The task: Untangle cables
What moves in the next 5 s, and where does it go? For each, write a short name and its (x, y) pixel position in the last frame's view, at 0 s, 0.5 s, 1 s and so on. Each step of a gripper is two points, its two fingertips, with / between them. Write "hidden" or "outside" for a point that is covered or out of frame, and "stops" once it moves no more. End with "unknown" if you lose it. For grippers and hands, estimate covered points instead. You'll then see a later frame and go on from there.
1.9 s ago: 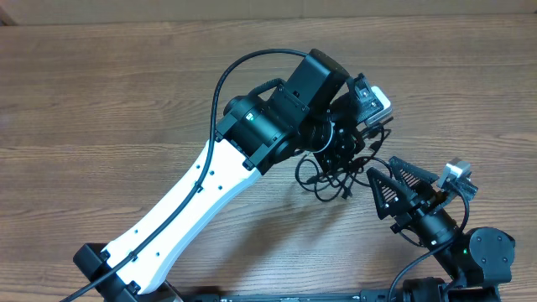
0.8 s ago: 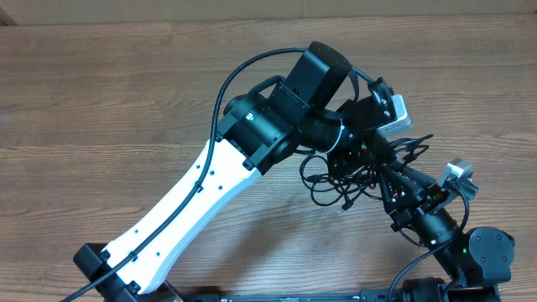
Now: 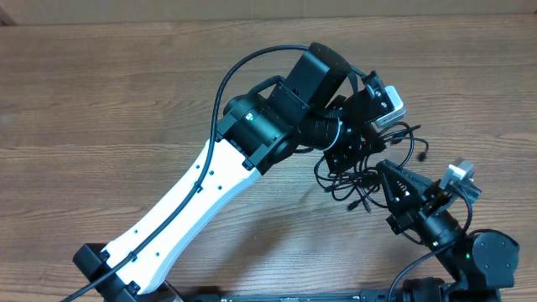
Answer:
black USB cable: (368, 170) (374, 173) (373, 173) (370, 174) (363, 179) (356, 186) (348, 192) (330, 139) (347, 143) (358, 146) (347, 145)
black cable with silver plug: (368, 172) (373, 175) (371, 176) (368, 176) (365, 181) (362, 188) (354, 197) (335, 141) (354, 145) (366, 147) (357, 146)
thin black cable: (364, 172) (368, 174) (366, 174) (363, 174) (354, 182) (345, 190) (338, 194) (319, 141) (336, 146) (348, 148) (337, 148)
robot's left gripper: (382, 148)/(382, 148) (360, 145)/(360, 145) (358, 144)/(358, 144) (358, 143)/(358, 144) (349, 152)/(349, 153) (338, 170)/(338, 170) (341, 173)/(341, 173) (322, 118)/(322, 118) (350, 121)/(350, 121) (359, 130)/(359, 130) (332, 128)/(332, 129)
robot's right gripper: (380, 162)/(381, 162) (377, 170)/(377, 169) (373, 175)/(379, 165) (379, 170)/(379, 170) (406, 154)/(406, 154) (449, 137)/(449, 137) (460, 160)/(460, 163) (413, 150)/(428, 170) (394, 151)/(408, 161) (399, 157)/(399, 157) (393, 153)/(393, 153)

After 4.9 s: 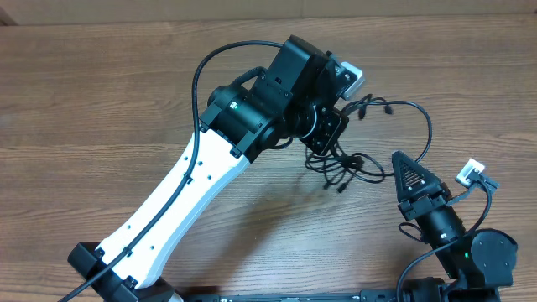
black USB cable: (354, 143) (329, 150) (324, 159) (337, 156) (346, 146) (354, 136) (346, 131) (354, 141) (359, 163) (348, 177) (348, 180)
black cable with silver plug: (362, 144) (345, 151) (344, 161) (344, 154) (350, 146) (357, 139) (349, 133) (357, 144) (363, 164) (354, 178) (352, 185)
thin black cable: (345, 146) (317, 154) (317, 163) (337, 160) (345, 150) (352, 139) (344, 133) (352, 143) (358, 164) (348, 178) (346, 182)
robot's left gripper: (343, 127)/(343, 128) (318, 136)/(319, 136) (319, 143)/(320, 143) (339, 144)/(339, 144) (359, 133)/(359, 133) (356, 117)/(356, 117) (347, 112)/(347, 113) (354, 123)/(354, 124) (367, 135)/(367, 135) (344, 108)/(360, 139) (316, 126)/(328, 163)
robot's right gripper: (395, 153)/(395, 153) (401, 149)/(401, 149) (425, 156)/(425, 156) (420, 150)/(439, 172) (393, 158)/(425, 167) (367, 173)/(403, 163) (352, 191)/(378, 169) (347, 198)/(372, 170) (356, 187)/(359, 183) (358, 186)/(358, 186) (360, 184)/(360, 184)

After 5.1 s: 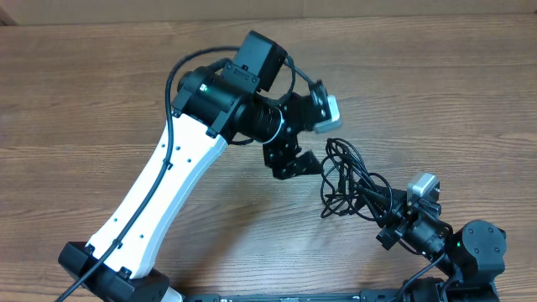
black USB cable: (348, 180) (349, 182) (349, 185) (348, 190) (346, 194) (341, 192) (335, 176) (338, 154) (353, 144) (381, 160) (380, 156)
black cable with silver plug: (352, 185) (352, 187) (352, 189) (351, 193) (349, 198) (345, 196) (341, 178) (347, 156) (363, 145) (390, 160) (380, 161)
thin black cable: (347, 182) (347, 184) (347, 187) (346, 191) (344, 196) (339, 194) (333, 178) (335, 158) (349, 149) (374, 162) (371, 160)
robot's left gripper: (315, 133)/(323, 171) (337, 142)/(322, 187) (345, 130)/(328, 178) (348, 143)/(330, 187) (343, 165)/(337, 178) (337, 169)/(337, 170) (330, 147)/(330, 147) (326, 126)/(326, 126) (347, 119)/(347, 119) (388, 147)/(388, 147) (397, 144)/(397, 144)
robot's right gripper: (360, 184)/(360, 184) (360, 184)/(360, 184) (358, 185)/(358, 185) (357, 187)/(357, 187) (354, 190)/(354, 190) (347, 199)/(368, 175) (372, 173)/(412, 165) (397, 156)/(426, 167) (383, 156)/(407, 155) (382, 158)/(407, 160) (400, 159)/(426, 175)

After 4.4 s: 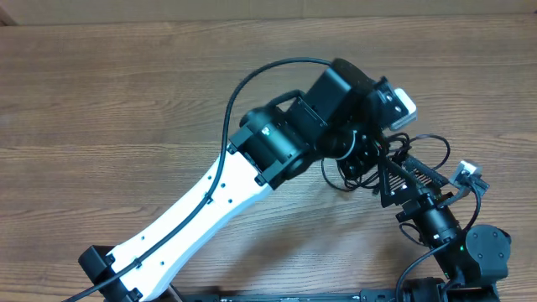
black USB cable: (382, 160) (380, 157) (378, 153) (333, 150) (310, 147) (325, 134) (367, 122) (400, 115) (399, 112) (358, 126) (322, 116)
black cable with silver plug: (392, 160) (382, 161) (372, 161) (327, 164) (306, 163) (318, 149) (352, 139) (379, 138) (379, 131) (357, 137) (328, 125)
thin black cable: (375, 163) (372, 160) (369, 158) (328, 157) (308, 155) (322, 140) (361, 127) (394, 121) (394, 117) (358, 128) (328, 119)
robot's left gripper: (387, 146)/(387, 146) (394, 146)/(394, 146) (392, 129)/(393, 129) (339, 100)/(339, 100) (320, 85)/(320, 85) (345, 64)/(345, 64) (403, 57)/(403, 57) (443, 47)/(443, 47) (442, 33)/(442, 33) outside outside
robot's right gripper: (381, 158)/(405, 158) (396, 159)/(422, 173) (406, 160)/(433, 180) (414, 164)/(442, 187) (415, 164)/(443, 187) (385, 156)/(414, 155) (370, 167)/(399, 156) (364, 164)/(391, 157) (347, 163)/(363, 161) (349, 168)/(349, 168) (351, 169)/(351, 169)

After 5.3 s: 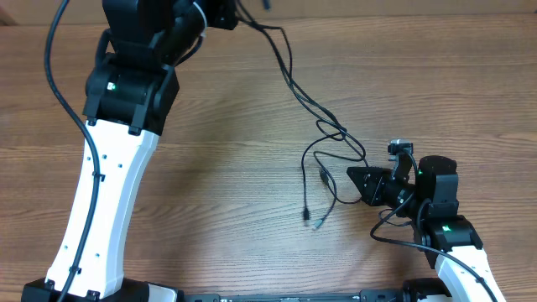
black USB cable: (302, 117) (270, 135) (248, 148) stops
black cable with silver plug: (310, 123) (280, 138) (279, 159) stops
thin black cable: (310, 117) (277, 129) (270, 151) stops
robot's left gripper: outside (190, 23)/(194, 22) (159, 68)/(210, 61) (169, 104)/(218, 101) (218, 143)/(255, 140) (257, 162)/(284, 153) (248, 167)/(275, 147) (209, 168)/(235, 140) (183, 155)/(222, 150) stops
robot's right gripper: (350, 170)/(351, 170) (350, 169)/(353, 169) (349, 169)/(362, 167) (357, 167)/(376, 166) (364, 159)/(388, 160) (364, 159)/(389, 159) (364, 164)/(389, 164) (342, 160)/(369, 143) (283, 174)/(303, 148) (274, 165)/(294, 141) (269, 163)/(283, 145)

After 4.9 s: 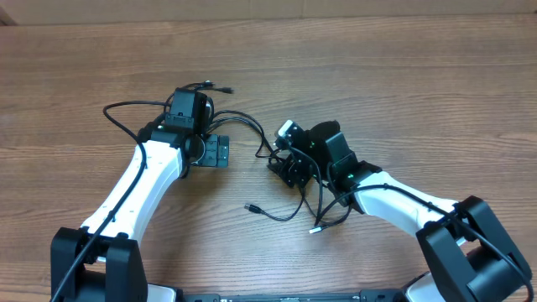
black USB cable: (248, 148) (247, 148) (247, 149) (247, 149) (247, 151) (265, 138) (289, 121) (357, 101) (458, 97) (488, 115) hidden
black cable with silver plug: (279, 159) (278, 161) (277, 162) (277, 162) (277, 163) (282, 162) (288, 162) (292, 161) stops
thin black cable: (270, 151) (270, 152) (270, 153) (270, 154) (270, 155) (277, 157) (285, 158) (291, 161) stops
robot's right gripper: (270, 164)/(288, 142) (272, 162)/(273, 161) (267, 158)/(276, 146) (267, 163)/(279, 146) (262, 165)/(269, 153) (275, 170)/(275, 170) (305, 89)/(305, 89) (384, 52)/(384, 52) (535, 19)/(535, 19) outside outside

